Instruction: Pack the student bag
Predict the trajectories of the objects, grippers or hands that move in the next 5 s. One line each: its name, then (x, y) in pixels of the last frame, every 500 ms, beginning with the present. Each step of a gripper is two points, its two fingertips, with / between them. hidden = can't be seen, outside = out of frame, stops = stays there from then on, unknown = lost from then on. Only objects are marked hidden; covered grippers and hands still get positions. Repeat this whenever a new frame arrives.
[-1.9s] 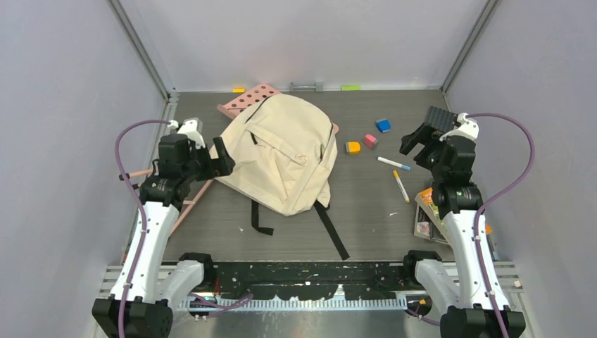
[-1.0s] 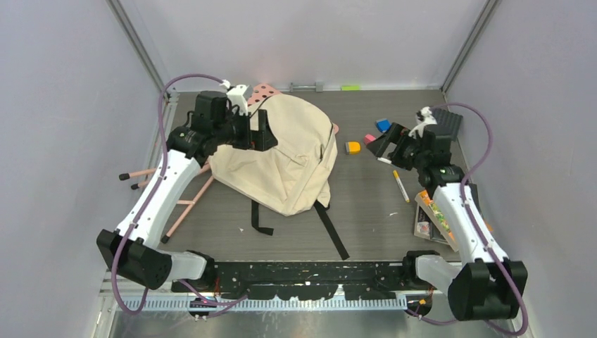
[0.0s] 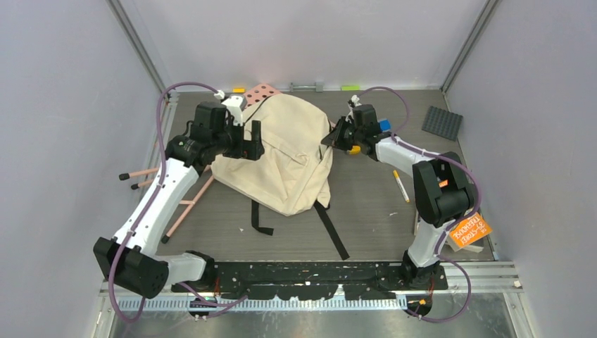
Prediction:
cream backpack: (278, 155) (276, 176) (274, 195) (274, 195) (274, 195) (274, 195) (274, 195) (277, 194) (280, 192) (281, 190) (280, 186)
robot's left gripper: (237, 146)/(264, 150) (251, 152)/(276, 159) (246, 158)/(273, 161) (233, 208)/(257, 202) (235, 211)/(257, 204) (241, 208)/(258, 203) (248, 206)/(251, 205) (248, 205)/(248, 205) (243, 202)/(243, 202) (241, 198)/(242, 198) (239, 196)/(240, 195)
robot's right gripper: (323, 143)/(323, 143) (318, 160)/(319, 160) (321, 196)/(335, 196) (331, 194)/(352, 193) (306, 204)/(321, 200) (308, 200)/(320, 198) (310, 201)/(319, 199) (313, 198)/(314, 198) (323, 193)/(323, 193) (340, 182)/(341, 182) (348, 158)/(348, 158)

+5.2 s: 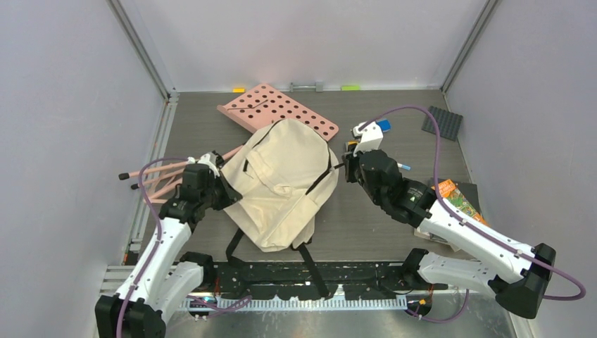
cream backpack: (280, 185) (287, 190) (288, 193) (293, 195) (293, 195) (293, 197) (294, 207) (291, 221) (292, 227) stops
robot's left gripper: (239, 196)/(239, 196) (223, 171)/(245, 167) (297, 179)/(314, 196) (326, 181)/(339, 202) (332, 183)/(340, 192) (338, 191)/(339, 191) (337, 214)/(338, 215) (332, 243)/(332, 244) (327, 246)/(331, 255) (329, 205)/(351, 221) (331, 197)/(353, 204)
robot's right gripper: (346, 155)/(346, 155) (339, 165)/(339, 165) (336, 164)/(336, 164) (340, 160)/(340, 160) (335, 160)/(335, 160) (336, 161)/(336, 161) (346, 165)/(347, 165) (347, 168)/(347, 168) (348, 168)/(348, 168) stops

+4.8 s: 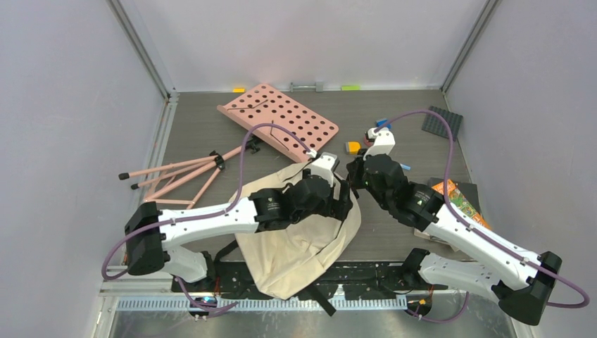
cream backpack: (296, 229) (296, 229) (296, 229) (301, 235) (299, 239) (300, 236) (301, 234) (299, 233) (282, 221) (266, 204) (258, 194)
robot's left gripper: (328, 195)/(352, 204) (342, 199)/(345, 200) (346, 205)/(347, 205) (352, 229)/(352, 230) (348, 247)/(348, 249) (294, 202)/(320, 218) (240, 209)/(269, 211) (261, 214)/(274, 215) (265, 201)/(266, 201) (248, 160)/(249, 160) (243, 153)/(267, 163)
robot's right gripper: (350, 165)/(350, 165) (350, 164)/(351, 164) (351, 165)/(352, 165) (352, 167)/(352, 167) (354, 169)/(354, 169) (358, 167)/(358, 167) (358, 168)/(358, 168) (358, 169)/(359, 169) (350, 182)/(350, 182) (319, 208)/(320, 208) (315, 196)/(316, 196)

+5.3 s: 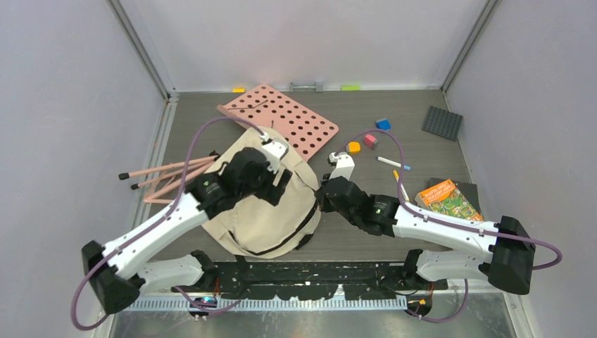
cream backpack: (259, 194) (258, 194) (257, 194) (256, 195) (256, 196) (256, 196) (254, 198) (252, 201) (256, 205) (263, 210) (263, 212)
robot's left gripper: (262, 175)/(284, 189) (284, 214)/(302, 231) (292, 215)/(304, 225) (300, 219)/(303, 221) (298, 222)/(299, 223) (294, 220)/(295, 221) (277, 209)/(277, 209) (268, 201)/(268, 202) (262, 188)/(262, 189) (261, 182)/(262, 183) (249, 176)/(250, 176)
robot's right gripper: (316, 194)/(317, 194) (316, 193)/(316, 193) (317, 193)/(317, 193) (318, 191)/(318, 191) (325, 186)/(325, 186) (328, 180)/(328, 180) (315, 172)/(316, 172) (303, 166)/(303, 166) (297, 158)/(297, 158) (299, 153)/(299, 153) (319, 151)/(345, 148)

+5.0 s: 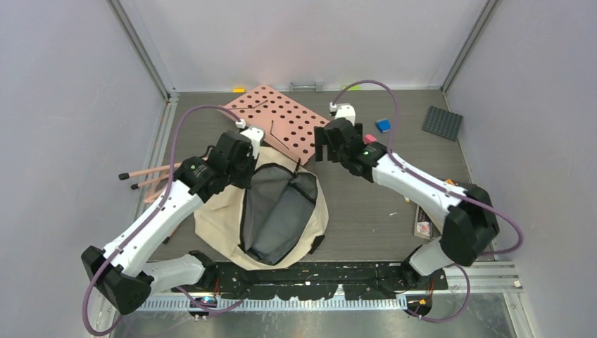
orange paperback book: (453, 214) (453, 214) (453, 214) (453, 214) (453, 214) (452, 212) (452, 211) (451, 211) (451, 211) (451, 211) (437, 203)
robot's left gripper: (249, 176)/(250, 177) (245, 183)/(246, 184) (249, 185)/(250, 185) (248, 184)/(249, 185) (229, 173)/(230, 173) (225, 181)/(232, 183) (211, 176)/(238, 181) (215, 173)/(243, 177) stops
robot's right gripper: (320, 150)/(346, 148) (392, 174)/(422, 179) (405, 186)/(431, 191) (407, 190)/(431, 190) (417, 193)/(429, 191) (423, 190)/(423, 190) (420, 182)/(420, 182) (407, 196)/(428, 195) (415, 200)/(435, 196) (420, 202)/(430, 199) (420, 192)/(425, 191)

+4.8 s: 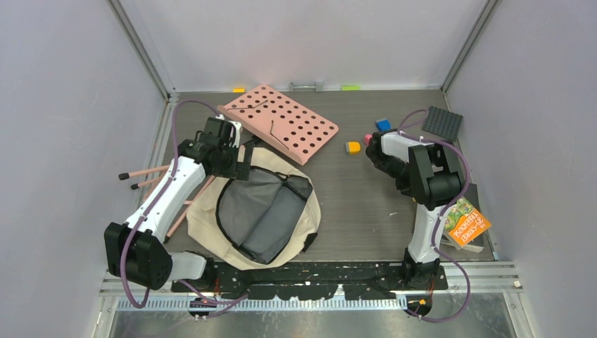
orange paperback book: (451, 211) (412, 190) (368, 184) (321, 193) (305, 205) (297, 216) (297, 209) (293, 192) (292, 190) (315, 177) (332, 176)
robot's left gripper: (219, 173)/(247, 177) (220, 173)/(248, 177) (233, 167)/(259, 174) (278, 172)/(287, 194) (287, 182)/(290, 205) (294, 206)/(292, 215) (292, 201)/(292, 206) (289, 186)/(290, 191) (289, 181)/(290, 186) (250, 162)/(275, 168) (202, 186)/(231, 182)
robot's right gripper: (424, 198)/(429, 197) (396, 163)/(402, 163) (371, 167)/(379, 167) (325, 185)/(330, 183) (317, 200)/(319, 195) (316, 205)/(317, 200) (318, 202)/(327, 180) (310, 206)/(319, 187) (304, 194)/(306, 190) (324, 179)/(330, 178) (330, 181)/(335, 181)

